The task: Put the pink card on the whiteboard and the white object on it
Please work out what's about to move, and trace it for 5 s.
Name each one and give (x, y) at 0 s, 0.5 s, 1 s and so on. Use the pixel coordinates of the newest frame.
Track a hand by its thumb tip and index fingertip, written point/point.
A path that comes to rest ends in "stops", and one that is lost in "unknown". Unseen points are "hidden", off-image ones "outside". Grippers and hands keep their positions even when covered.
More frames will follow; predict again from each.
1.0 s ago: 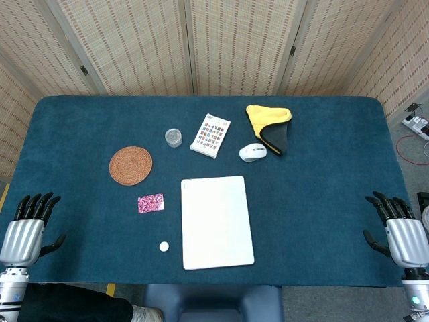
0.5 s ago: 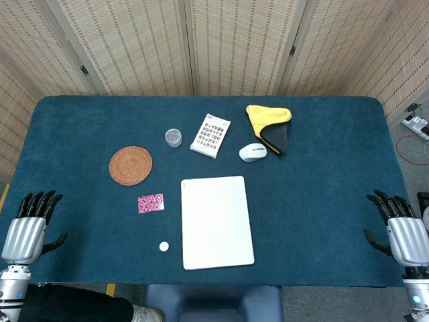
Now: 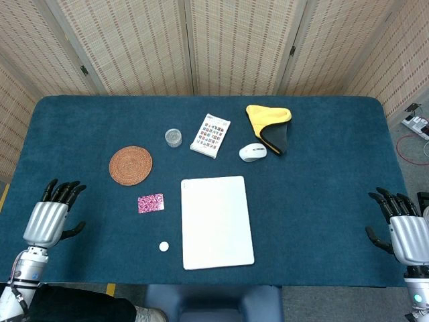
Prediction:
pink patterned card: (151, 203) (151, 203) (151, 203) (151, 203) (151, 203) (151, 203) (150, 205) (166, 203) (191, 206) (202, 211) (204, 212)
left robot hand: (84, 223)/(86, 187) (118, 216)/(125, 185) (137, 217)/(146, 189) (148, 218)/(155, 193) (150, 215)/(156, 193) (149, 215)/(154, 193) (149, 215)/(154, 195) (163, 213)/(171, 191) (186, 216)/(196, 195) (193, 222)/(209, 197) (178, 231)/(195, 209)
right robot hand: (367, 228)/(369, 194) (369, 228)/(372, 194) (370, 228)/(373, 194) (372, 229)/(375, 195) (374, 228)/(377, 195) (375, 228)/(378, 195) (375, 227)/(378, 194) (375, 227)/(379, 194) (379, 228)/(383, 195) stops

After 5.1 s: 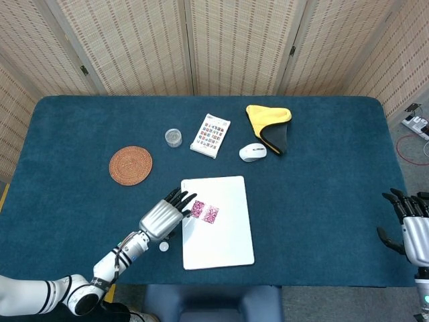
small white round magnet: (164, 247) hidden (164, 247) (164, 247) (167, 241) (175, 227) (196, 217) (207, 213) (211, 212) stops
left robot hand: (174, 233)/(190, 212) (165, 254)/(180, 239) (163, 252)/(176, 236) (162, 251)/(174, 235) (165, 245)/(176, 230) (173, 231)/(184, 216) (195, 222)/(205, 205) (206, 218)/(217, 201) (205, 214)/(217, 192) (167, 200)/(175, 170) (119, 188)/(119, 156)

